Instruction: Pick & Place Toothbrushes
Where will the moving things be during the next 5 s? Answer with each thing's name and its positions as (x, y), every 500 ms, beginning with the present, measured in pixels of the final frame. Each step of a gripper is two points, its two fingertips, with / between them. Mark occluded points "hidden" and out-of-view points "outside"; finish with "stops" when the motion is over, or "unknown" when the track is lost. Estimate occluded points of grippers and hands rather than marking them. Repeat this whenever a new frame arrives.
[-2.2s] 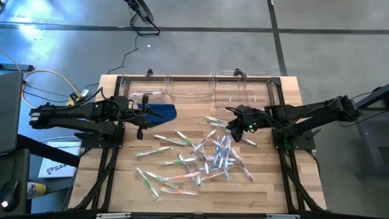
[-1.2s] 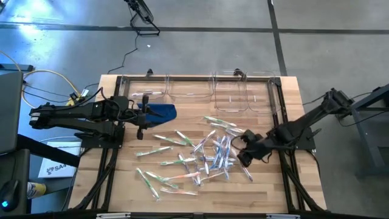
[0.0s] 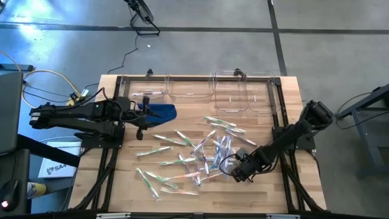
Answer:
wrapped purple toothbrush: (243, 165) (243, 165) (243, 163) (235, 148) (223, 125) (216, 113) (209, 108) (204, 106) (199, 105) (196, 104) (196, 103)
robot's left gripper: (164, 118)/(163, 123) (164, 119)/(163, 124) (164, 117)/(163, 122) (166, 114)/(165, 119) (164, 98)/(165, 103) (169, 96)/(170, 101) (169, 92)/(170, 97) (174, 93)/(175, 98) (185, 96)/(185, 103) (190, 94)/(190, 103) (200, 95)/(199, 104)
robot's right gripper: (240, 172)/(244, 169) (242, 171)/(243, 170) (243, 170)/(244, 170) (238, 152)/(239, 151) (224, 130)/(224, 128) (218, 120)/(218, 119) (212, 114)/(212, 113) (196, 109)/(196, 108) stops

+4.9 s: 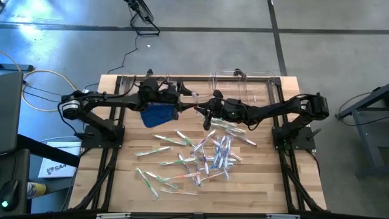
wrapped purple toothbrush: (196, 103) (196, 104) (196, 104) (194, 101) (181, 96) (160, 91) (139, 86) (142, 88) (143, 88) (145, 89) (146, 90)
robot's left gripper: (199, 95)/(197, 104) (201, 97)/(200, 103) (201, 98)/(201, 100) (200, 99)/(200, 100) (189, 86)/(189, 87) (164, 74)/(164, 74) (149, 77)/(149, 77) (151, 80)/(151, 80) (150, 81)/(151, 82) (149, 79)/(152, 83) (154, 71)/(157, 76)
robot's right gripper: (194, 107)/(195, 106) (194, 107)/(195, 106) (195, 107)/(195, 105) (194, 110)/(196, 104) (208, 112)/(211, 105) (216, 117)/(216, 116) (215, 119)/(215, 119) (212, 123)/(212, 123) stops

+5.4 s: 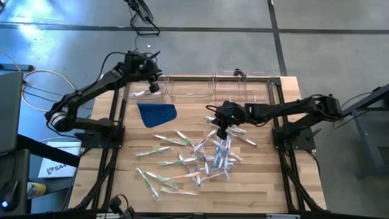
robot's left gripper: (162, 71)/(162, 73) (162, 90)/(162, 90) (162, 111)/(162, 111) (162, 122)/(162, 122) (166, 124)/(164, 128) (166, 129)/(164, 133) (165, 131)/(163, 135) (167, 132)/(163, 139) (167, 134)/(163, 141) (166, 138)/(163, 143) (166, 138)/(163, 144)

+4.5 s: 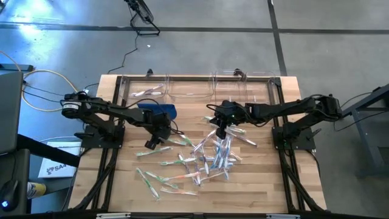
wrapped green toothbrush: (170, 140) (170, 140) (170, 140) (170, 140) (170, 140) (170, 141) (170, 137) (171, 132) (172, 121) (177, 93) (183, 84)
robot's left gripper: (166, 138)/(163, 143) (166, 138)/(163, 144) (166, 138)/(164, 143) (167, 139)/(165, 142) (166, 140)/(166, 141) (166, 140)/(166, 141) (166, 138)/(165, 139) (166, 134)/(166, 134) (169, 121)/(169, 121) (171, 90)/(171, 91) (183, 84)/(183, 84)

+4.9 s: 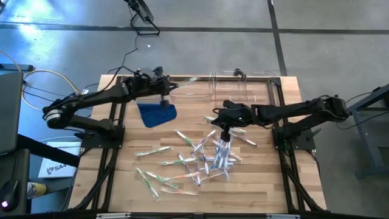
wrapped green toothbrush: (182, 84) (186, 84) (189, 83) (190, 84) (187, 91) (190, 94) stops
robot's left gripper: (179, 85)/(179, 86) (188, 76)/(188, 76) (188, 82)/(188, 83) (188, 86)/(188, 87) (186, 85)/(187, 88) (186, 83)/(187, 87) (189, 83)/(190, 87) (186, 83)/(187, 88) (175, 89)/(175, 95) (162, 92)/(163, 98) (160, 104)/(159, 110)

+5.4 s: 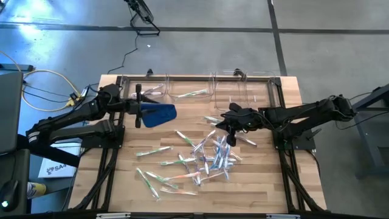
robot's left gripper: (160, 104)/(159, 110) (158, 116)/(157, 122) (157, 121)/(156, 123) (158, 115)/(158, 116) (159, 111)/(159, 112) (161, 132)/(161, 132) (159, 143)/(159, 143) (154, 152)/(154, 152) (152, 147)/(151, 149) (147, 145)/(146, 150) (147, 151)/(145, 157)

